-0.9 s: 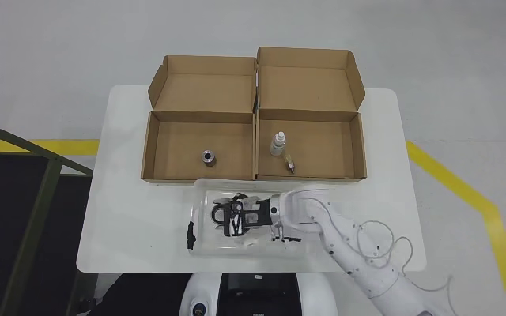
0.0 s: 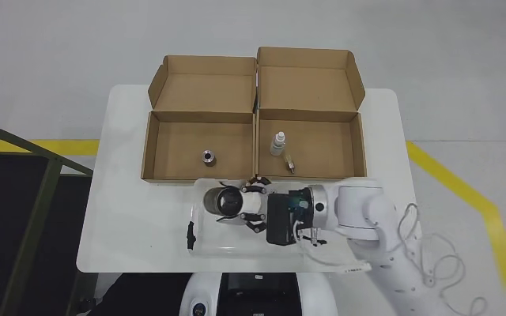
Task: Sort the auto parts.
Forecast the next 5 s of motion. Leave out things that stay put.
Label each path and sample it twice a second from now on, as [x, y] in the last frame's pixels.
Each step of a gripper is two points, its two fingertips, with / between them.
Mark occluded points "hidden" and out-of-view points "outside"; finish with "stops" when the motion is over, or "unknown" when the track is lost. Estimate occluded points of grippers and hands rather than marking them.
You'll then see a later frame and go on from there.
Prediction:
dark metal cylindrical sleeve: [223, 201] [244, 175] [277, 152] [263, 157] [241, 164] [224, 164] [223, 158] [226, 152] [229, 152] stops
robot's right gripper: [218, 218]/[220, 185] [239, 195]/[247, 154] [276, 171]/[292, 122] [266, 173]/[280, 127] [228, 188]/[237, 151] [214, 177]/[222, 149] [215, 165]/[222, 142] [219, 159]/[226, 139] [221, 158]/[228, 139] [220, 162]/[230, 136] [208, 168]/[225, 117]

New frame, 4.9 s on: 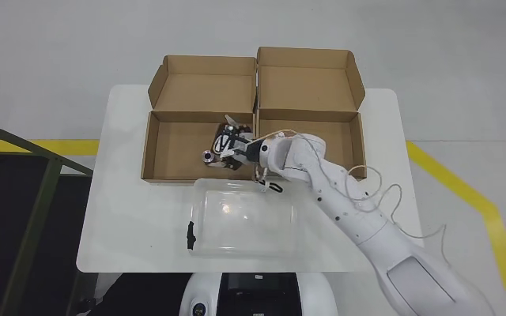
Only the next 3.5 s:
robot's right gripper: [210, 167]/[226, 119] [228, 172]/[249, 115] [289, 163]/[320, 110] [341, 167]/[382, 121] [371, 181]/[418, 141] [375, 181]/[423, 143] [375, 181]/[423, 143] unknown

